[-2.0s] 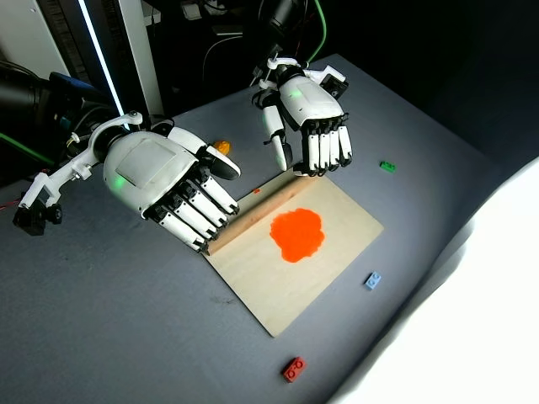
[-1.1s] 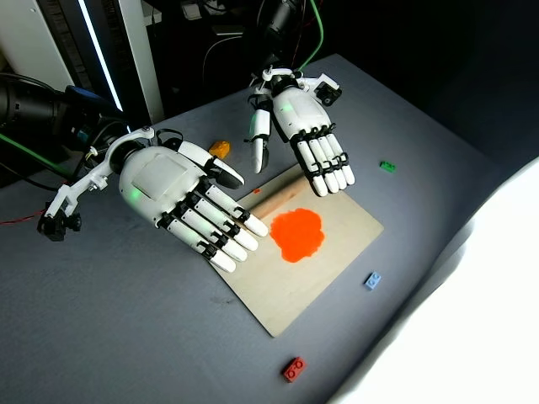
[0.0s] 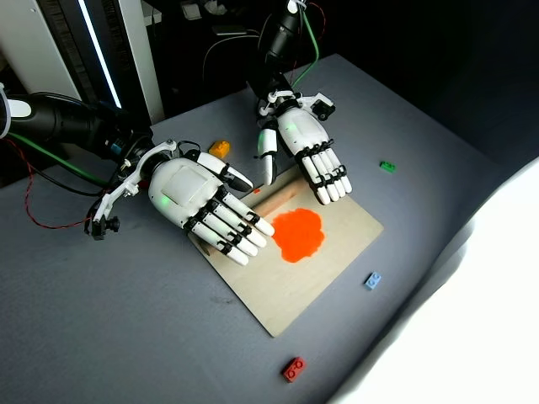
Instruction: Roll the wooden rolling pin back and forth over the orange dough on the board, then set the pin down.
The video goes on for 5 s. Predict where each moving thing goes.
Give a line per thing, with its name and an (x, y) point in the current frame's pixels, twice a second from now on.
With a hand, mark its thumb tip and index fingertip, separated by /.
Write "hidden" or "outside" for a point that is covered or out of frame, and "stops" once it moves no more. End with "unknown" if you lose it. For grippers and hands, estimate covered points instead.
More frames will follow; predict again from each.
wooden rolling pin: (262, 210) (262, 210) (262, 210) (262, 210) (264, 213) (267, 216) (269, 219) (272, 222) (276, 226) (278, 228) (280, 231)
left robot hand: (251, 189)/(272, 233) (259, 193)/(283, 235) (261, 197)/(283, 238) (263, 199)/(285, 241) (265, 203)/(286, 245) (266, 206)/(287, 248) (269, 209)/(290, 251) (271, 212)/(293, 254) (275, 215)/(297, 259) (277, 218)/(299, 262) (280, 221)/(302, 267)
right robot hand: (269, 184)/(326, 203) (266, 189)/(323, 208) (264, 191)/(322, 209) (266, 194)/(323, 210) (266, 195)/(324, 213) (267, 197)/(325, 215) (269, 200)/(327, 218) (271, 205)/(330, 223) (275, 209)/(332, 228) (277, 212)/(335, 232) (280, 215)/(339, 234)

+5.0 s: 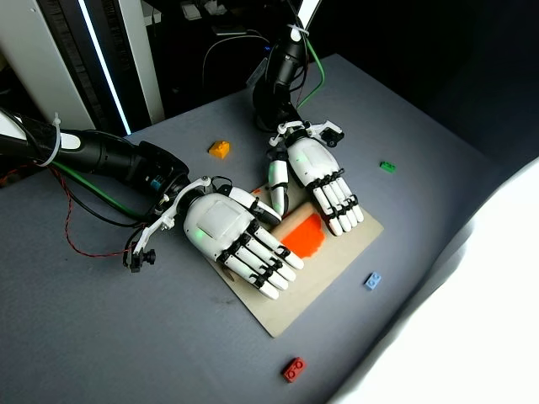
wooden rolling pin: (280, 231) (283, 234) (286, 237) (288, 239) (291, 242) (293, 244) (296, 247) (298, 249) (298, 250) (301, 254) (304, 258)
left robot hand: (280, 221)/(302, 267) (281, 226)/(303, 271) (283, 228)/(305, 275) (285, 231)/(307, 279) (287, 234)/(310, 284) (291, 238)/(313, 288) (294, 241)/(315, 293) (296, 243)/(316, 297) (296, 244)/(316, 298) (296, 249)/(317, 303) (298, 254)/(318, 310)
right robot hand: (280, 215)/(339, 234) (282, 220)/(342, 238) (283, 222)/(343, 242) (286, 226)/(347, 245) (290, 228)/(352, 247) (293, 231)/(355, 248) (295, 233)/(357, 251) (296, 236)/(358, 254) (297, 238)/(360, 257) (299, 242)/(362, 262) (302, 247)/(365, 267)

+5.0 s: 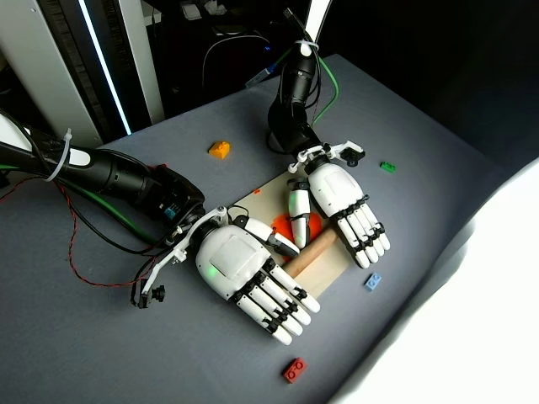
wooden rolling pin: (304, 258) (304, 259) (305, 260) (305, 260) (304, 259) (303, 257) (300, 255) (298, 254) (295, 253) (291, 251) (287, 250)
left robot hand: (298, 254)/(318, 310) (298, 255)/(318, 311) (298, 256)/(319, 312) (297, 257)/(318, 312) (295, 257)/(314, 311) (292, 257)/(309, 308) (287, 254)/(304, 304) (284, 252)/(301, 302) (281, 252)/(297, 302) (276, 252)/(292, 301) (272, 249)/(286, 299)
right robot hand: (302, 247)/(365, 267) (302, 248)/(366, 267) (303, 248)/(368, 266) (303, 248)/(368, 266) (303, 245)/(366, 263) (303, 239)/(362, 258) (298, 233)/(355, 254) (292, 229)/(349, 250) (287, 224)/(343, 246) (281, 219)/(336, 243) (275, 215)/(329, 240)

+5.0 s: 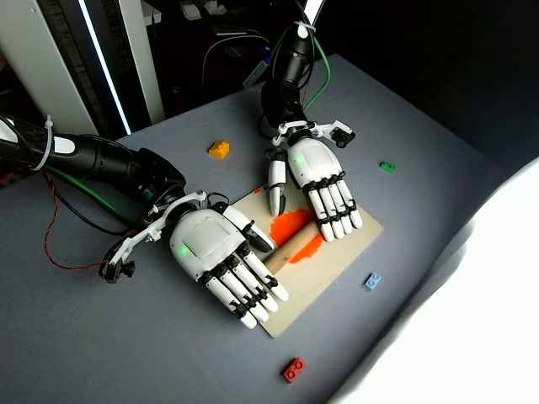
wooden rolling pin: (287, 250) (285, 247) (282, 245) (279, 241) (275, 238) (272, 234) (268, 230) (265, 228) (262, 225) (260, 222) (259, 221)
left robot hand: (272, 249)/(286, 299) (269, 247)/(283, 295) (266, 242)/(280, 291) (264, 237)/(278, 284) (261, 234)/(275, 280) (258, 231)/(272, 276) (256, 229)/(269, 273) (252, 226)/(267, 270) (250, 224)/(264, 267) (247, 222)/(262, 266) (246, 221)/(261, 264)
right robot hand: (275, 215)/(329, 240) (273, 210)/(327, 235) (272, 209)/(324, 234) (269, 204)/(319, 231) (266, 201)/(316, 227) (264, 197)/(313, 223) (263, 192)/(311, 220) (260, 188)/(307, 216) (257, 183)/(302, 212) (255, 180)/(299, 209) (254, 178)/(299, 207)

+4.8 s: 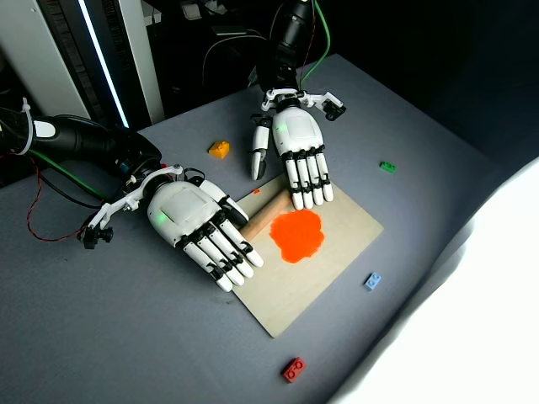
right robot hand: (255, 179)/(299, 209) (253, 175)/(298, 205) (253, 172)/(297, 202) (253, 170)/(296, 199) (252, 170)/(295, 199) (251, 169)/(295, 199) (251, 169)/(294, 200) (250, 169)/(292, 201) (252, 170)/(293, 202) (255, 171)/(298, 204) (257, 171)/(301, 203)

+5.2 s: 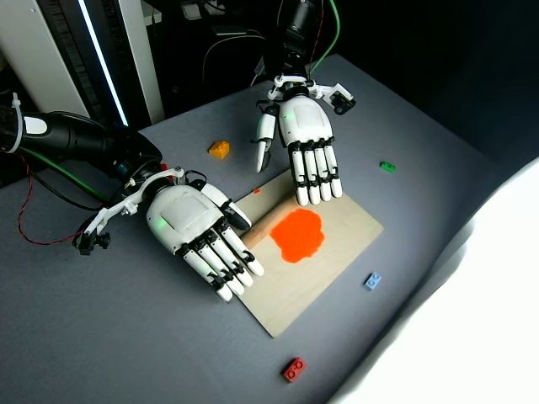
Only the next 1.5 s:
left robot hand: (249, 227)/(262, 274) (252, 225)/(266, 272) (253, 218)/(269, 267) (238, 222)/(252, 284)
right robot hand: (259, 172)/(303, 205) (262, 170)/(308, 204) (259, 167)/(305, 204) (255, 161)/(302, 204)

